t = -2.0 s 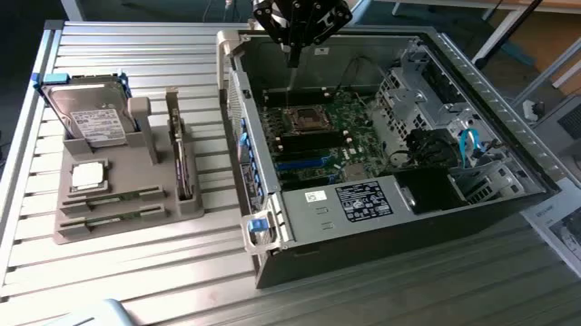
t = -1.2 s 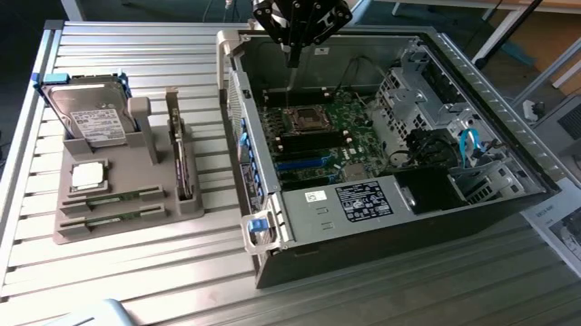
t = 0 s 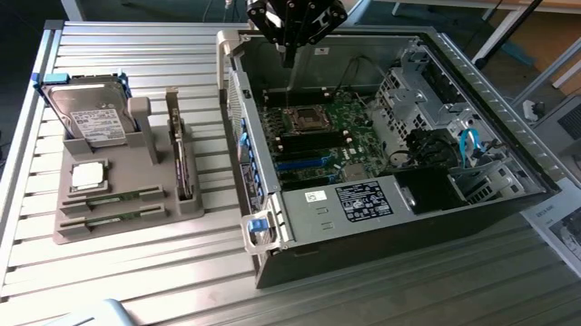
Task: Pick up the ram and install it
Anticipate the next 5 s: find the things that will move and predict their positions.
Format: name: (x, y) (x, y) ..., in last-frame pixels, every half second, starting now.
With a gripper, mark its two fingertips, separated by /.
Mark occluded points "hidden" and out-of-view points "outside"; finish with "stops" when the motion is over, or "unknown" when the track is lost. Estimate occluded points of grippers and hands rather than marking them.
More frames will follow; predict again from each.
gripper: (268, 99)/(268, 99) (264, 98)/(264, 98) (260, 98)/(260, 98) (255, 98)/(255, 98) (251, 98)/(250, 98) (244, 98)/(244, 98) (237, 98)/(237, 98) (232, 97)/(231, 97) (227, 97)/(227, 97) (223, 97)/(223, 97) (219, 97)/(219, 97)

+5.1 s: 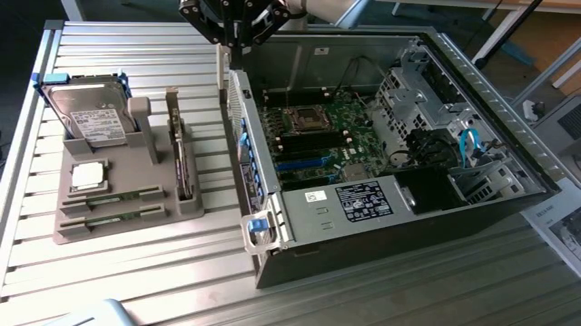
gripper: (218, 97)/(218, 97) (212, 97)/(212, 97) (203, 97)/(203, 97) (196, 96)/(196, 96) (187, 96)/(187, 96) (180, 96)/(180, 96) (174, 96)/(173, 96) (165, 95)/(165, 95) (158, 95)/(158, 95) (152, 95)/(151, 95) (144, 95)/(144, 95)

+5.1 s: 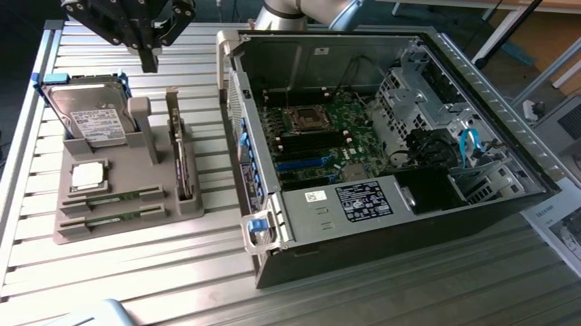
gripper: (143, 95)/(143, 95) (135, 95)/(135, 95) (128, 94)/(128, 94) (119, 94)/(119, 94) (112, 94)/(111, 94) (111, 94)/(111, 94) (109, 94)/(109, 94) (103, 94)/(103, 94) (96, 93)/(96, 93) stops

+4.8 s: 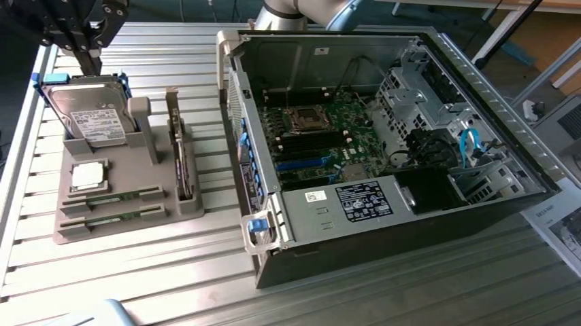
gripper: (95, 93)/(95, 93) (92, 95)/(92, 95) (89, 98)/(88, 98) (85, 100)/(85, 100) (82, 102)/(82, 102) (79, 105)/(79, 105) (74, 109)/(74, 109) (69, 114)/(69, 114) (65, 117)/(65, 117) stops

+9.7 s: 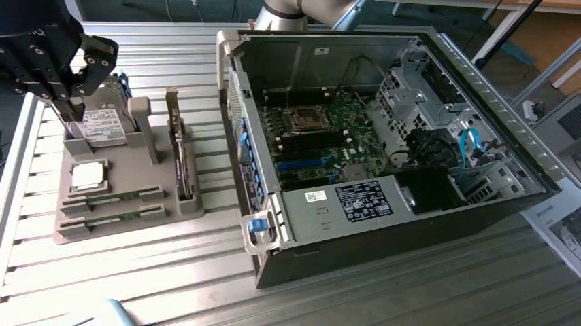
gripper: (61, 127)/(60, 127) (61, 127)/(61, 127) (61, 129)/(61, 129) (62, 133)/(62, 133) (63, 138)/(63, 138) (65, 143)/(65, 143) (66, 147)/(66, 147) (68, 154)/(68, 154) (69, 158)/(68, 158) (70, 162)/(70, 162) (71, 167)/(71, 167)

